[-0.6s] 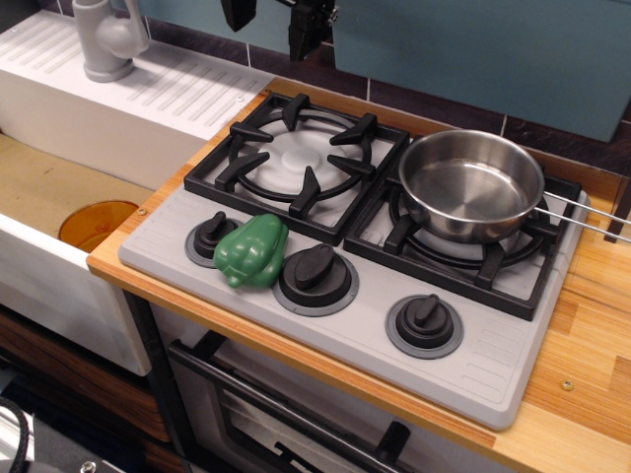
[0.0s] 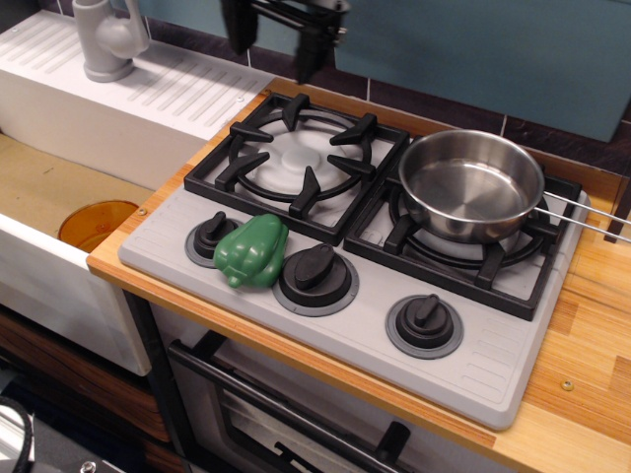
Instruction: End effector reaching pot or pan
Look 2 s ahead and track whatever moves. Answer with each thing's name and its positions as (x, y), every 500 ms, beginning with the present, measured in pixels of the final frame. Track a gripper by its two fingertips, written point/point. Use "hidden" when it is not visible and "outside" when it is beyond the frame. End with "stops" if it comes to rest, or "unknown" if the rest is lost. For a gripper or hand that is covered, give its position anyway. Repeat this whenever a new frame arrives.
black robot gripper: (240, 53)/(303, 83) (352, 66)/(427, 95) (399, 81)/(479, 107) (390, 135)/(465, 166) (383, 148)/(460, 180)

